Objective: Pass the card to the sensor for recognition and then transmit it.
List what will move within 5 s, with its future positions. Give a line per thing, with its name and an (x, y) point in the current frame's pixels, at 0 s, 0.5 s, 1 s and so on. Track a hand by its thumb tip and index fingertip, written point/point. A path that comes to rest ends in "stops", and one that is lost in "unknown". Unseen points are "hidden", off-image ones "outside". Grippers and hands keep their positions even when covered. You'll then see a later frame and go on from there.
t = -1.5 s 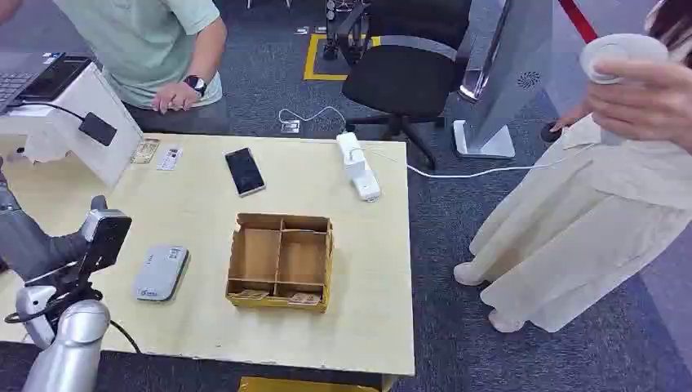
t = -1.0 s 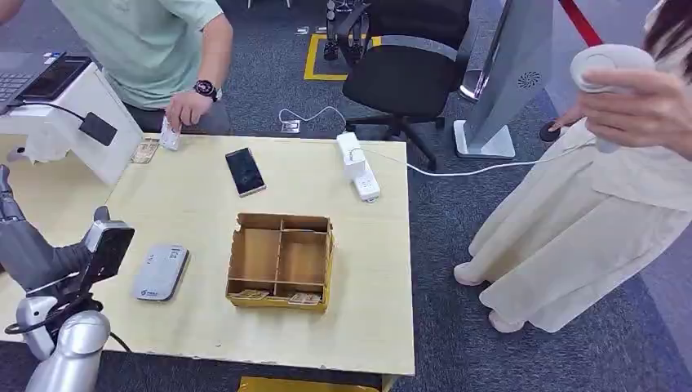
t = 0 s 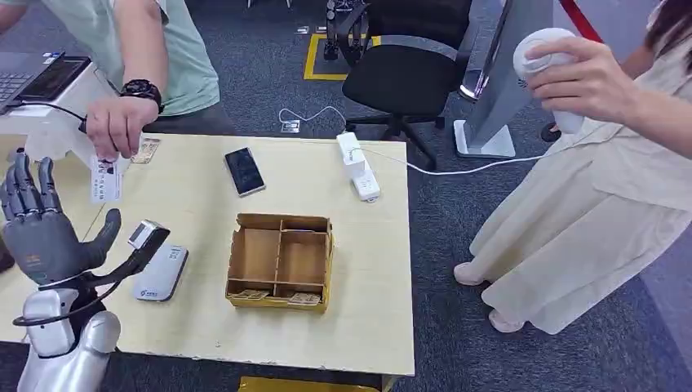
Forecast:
white card: (106, 179) (110, 181) (114, 184) hidden hidden hidden (121, 223) (117, 243) (125, 264) (141, 284) (148, 288)
white VR controller: (552, 74) (560, 71) (567, 68) (574, 66) (579, 84) (583, 114) (587, 145) (569, 162) (541, 156) (518, 155) (511, 135)
left robot hand: (115, 211)/(47, 159) (116, 210)/(61, 160) (118, 209)/(75, 161) (106, 199)/(90, 179) (101, 200)/(97, 195) (102, 211)/(97, 206) (104, 222)/(98, 218) (101, 240)/(96, 235) (110, 259)/(105, 253) (125, 273)/(119, 266) (133, 276)/(127, 269)
human hand (with wristwatch) on the left: (99, 152)/(108, 161) (105, 156)/(114, 164) (110, 159)/(120, 167) (111, 167)/(123, 174) (125, 169)/(136, 175) (149, 166)/(158, 172) (173, 164)/(179, 169) stops
human hand (holding controller) on the right: (551, 39)/(526, 54) (560, 39)/(535, 55) (569, 40)/(544, 55) (576, 39)/(550, 54) (581, 58)/(553, 77) (585, 90)/(553, 118) (589, 121)/(554, 159) (558, 141)/(536, 176) (530, 138)/(511, 172) (510, 136)/(490, 172) (505, 115)/(485, 149)

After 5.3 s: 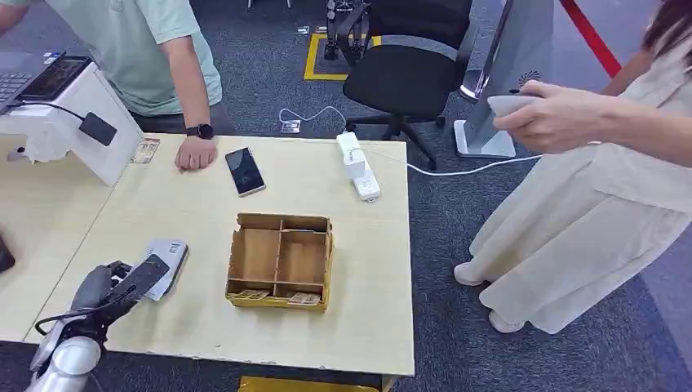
white card: (148, 285) (141, 247) (133, 209) (123, 178) (117, 152) (127, 148) (135, 149) hidden hidden hidden hidden
grey card reader: (159, 267) (156, 259) (153, 250) (152, 248) (151, 248) (151, 248) (151, 248) (151, 249) (151, 251) (153, 257) (156, 273)
white VR controller: (522, 110) (513, 81) (504, 51) (495, 31) (489, 18) (493, 20) (515, 19) (560, 32) (605, 44) (642, 70) (667, 115)
left robot hand: (135, 275)/(129, 267) (129, 243)/(122, 235) (122, 210)/(116, 202) (114, 181)/(108, 174) (108, 158)/(102, 152) (120, 155)/(112, 148) (130, 159)/(112, 144) (123, 168)/(76, 140) (115, 177)/(41, 137) (108, 191)/(20, 142) (102, 215)/(21, 163)
human hand (with wristwatch) on the left: (177, 164)/(184, 169) (163, 150)/(177, 156) (149, 136)/(171, 143) (133, 135)/(159, 150) (124, 136)/(148, 157) (142, 132)/(145, 148) (149, 140)/(152, 155) (149, 182)/(159, 194) (148, 223)/(166, 232) (144, 244)/(167, 255) (135, 236)/(158, 253)
human hand (holding controller) on the right: (521, 88)/(494, 122) (511, 55)/(486, 84) (502, 22)/(477, 46) (491, 8)/(469, 21) (483, 0)/(461, 4) (486, 0)/(463, 8) (512, 1)/(492, 7) (561, 7)/(538, 15) (609, 14)/(584, 22) (649, 37)/(624, 47) (678, 86)/(654, 96)

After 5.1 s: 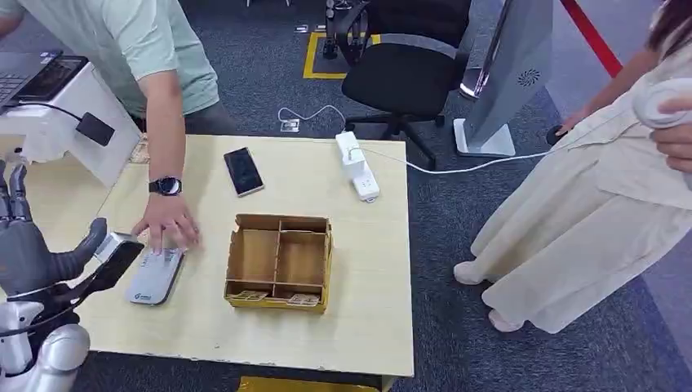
white VR controller: (673, 125) (662, 116) (652, 107) (648, 101) (653, 98) (664, 105) (664, 110) (655, 105) (656, 106) (656, 108) (641, 105)
left robot hand: (101, 220)/(22, 167) (124, 249)/(68, 192) (148, 278)/(114, 218) (174, 292)/(157, 230) (203, 283)/(196, 222) (207, 292)/(211, 231) (195, 312)/(203, 249) (194, 319)/(206, 255) (203, 317)/(220, 256) (202, 326)/(219, 262) (206, 328)/(225, 264)
human hand (with wristwatch) on the left: (133, 234)/(157, 252) (146, 206)/(164, 222) (160, 178)/(172, 191) (168, 161)/(176, 173) stops
human hand (holding controller) on the right: (683, 95)/(660, 106) (666, 83)/(641, 95) (648, 70)/(622, 84) (639, 61)/(613, 77) (643, 56)/(617, 73) (654, 65)/(628, 82) (652, 72)/(626, 88) (641, 67)/(616, 83) (642, 68)/(617, 83) (643, 73)/(618, 86) (630, 72)/(607, 86)

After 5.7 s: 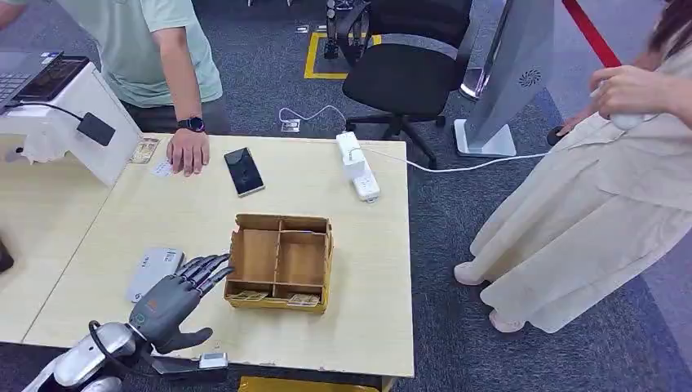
white VR controller: (621, 102) (628, 104) (636, 104) (645, 96) (634, 94) (622, 93) (610, 93) (609, 95) (609, 100) (599, 96) (592, 92)
left robot hand: (211, 331)/(232, 269) (208, 337)/(231, 275) (207, 343)/(232, 281) (212, 349)/(239, 287) (219, 347)/(243, 285) (227, 338)/(250, 278) (234, 330)/(256, 271) (236, 326)/(257, 267) (228, 336)/(250, 278) (229, 337)/(251, 279) (234, 331)/(255, 273)
human hand (holding controller) on the right: (611, 70)/(591, 86) (619, 73)/(597, 87) (628, 72)/(605, 86) (636, 62)/(617, 78) (628, 60)/(608, 74) (616, 60)/(596, 74) (603, 60)/(584, 74) (601, 63)/(582, 77) (601, 67)/(583, 82) (593, 63)/(574, 78) (587, 59)/(568, 73)

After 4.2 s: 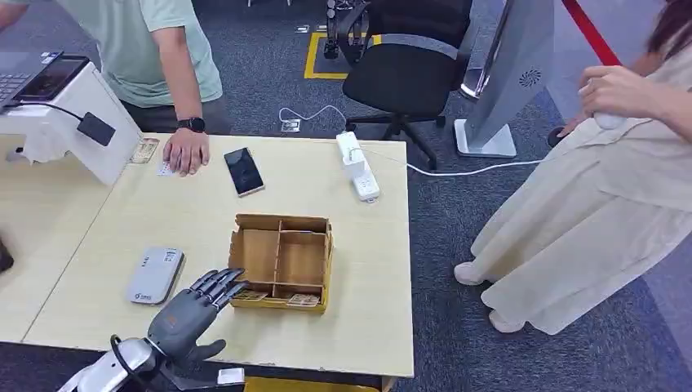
tan printed card: (251, 295) (251, 295) (251, 295) (251, 295) (251, 295) (250, 298) (247, 301) (244, 297) (242, 291) (200, 232) (166, 187)
tan printed card: (304, 299) (304, 299) (304, 299) (304, 299) (304, 299) (303, 301) (303, 304) (303, 305) (303, 305) (289, 299) (289, 299)
white VR controller: (605, 101) (595, 93) (590, 92) (585, 91) (580, 90) (583, 92) (584, 93) (587, 66) (591, 35) (585, 11) (540, 3)
left robot hand: (225, 342)/(248, 284) (231, 334)/(253, 275) (235, 330)/(256, 271) (239, 326)/(259, 268) (243, 322)/(262, 264) (242, 311)/(252, 280) (241, 304)/(244, 293) (241, 301)/(245, 290) (239, 296)/(245, 285) (196, 235)/(199, 226) (159, 189)/(161, 180)
human hand (with wristwatch) on the left: (165, 160)/(173, 171) (166, 160)/(175, 171) (166, 160)/(175, 171) (166, 160)/(175, 171) (166, 160)/(175, 171) (166, 160)/(175, 171) (166, 160)/(175, 171) (166, 160)/(175, 171) (166, 160)/(174, 171) (166, 160)/(175, 171) (151, 128)/(168, 158)
human hand (holding controller) on the right: (598, 68)/(580, 83) (589, 60)/(571, 74) (585, 59)/(566, 73) (581, 58)/(562, 72) (576, 57)/(557, 71) (579, 60)/(560, 74) (582, 61)/(563, 75) (583, 30)/(566, 43) (585, 0)/(569, 7) (578, 0)/(562, 2) outside

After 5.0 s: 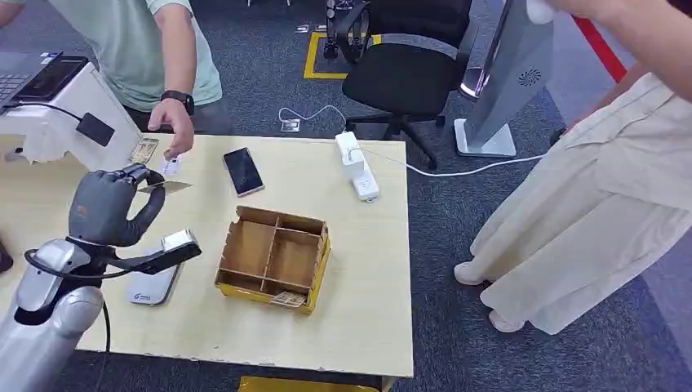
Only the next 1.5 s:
tan printed card: (166, 187) (145, 154) (154, 135) (166, 139)
white VR controller: (540, 3) (495, 2) (484, 4) (486, 4)
left robot hand: (159, 189)/(161, 180) (138, 157)/(137, 147) (148, 143)/(143, 133) (164, 145)/(160, 135)
human hand (with wristwatch) on the left: (151, 128)/(168, 158) (159, 127)/(165, 154) (161, 126)/(163, 147) (172, 131)/(173, 148)

